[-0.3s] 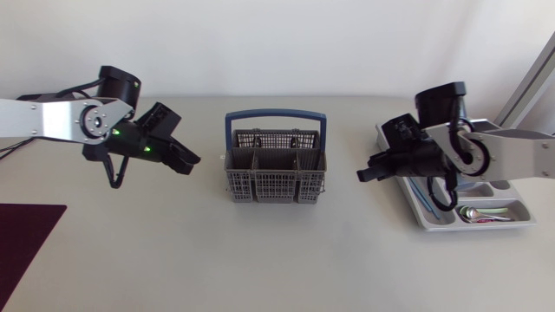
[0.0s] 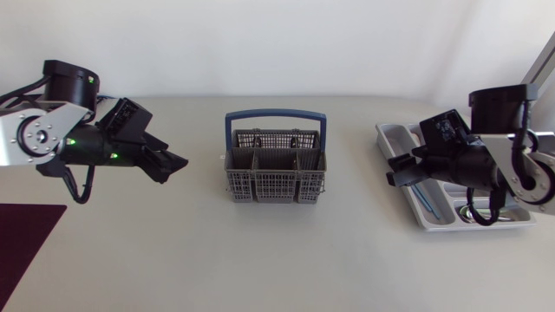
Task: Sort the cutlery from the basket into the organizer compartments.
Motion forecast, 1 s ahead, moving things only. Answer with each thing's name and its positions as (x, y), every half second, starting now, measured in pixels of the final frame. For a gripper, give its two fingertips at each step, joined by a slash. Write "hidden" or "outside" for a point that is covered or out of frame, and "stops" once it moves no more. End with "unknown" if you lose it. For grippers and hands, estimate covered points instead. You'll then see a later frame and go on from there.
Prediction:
robot's left gripper: (169, 152)/(189, 170) (130, 152)/(163, 176) (89, 137)/(136, 158)
robot's right gripper: (387, 163)/(412, 154) (415, 174)/(458, 158) (438, 180)/(489, 164)

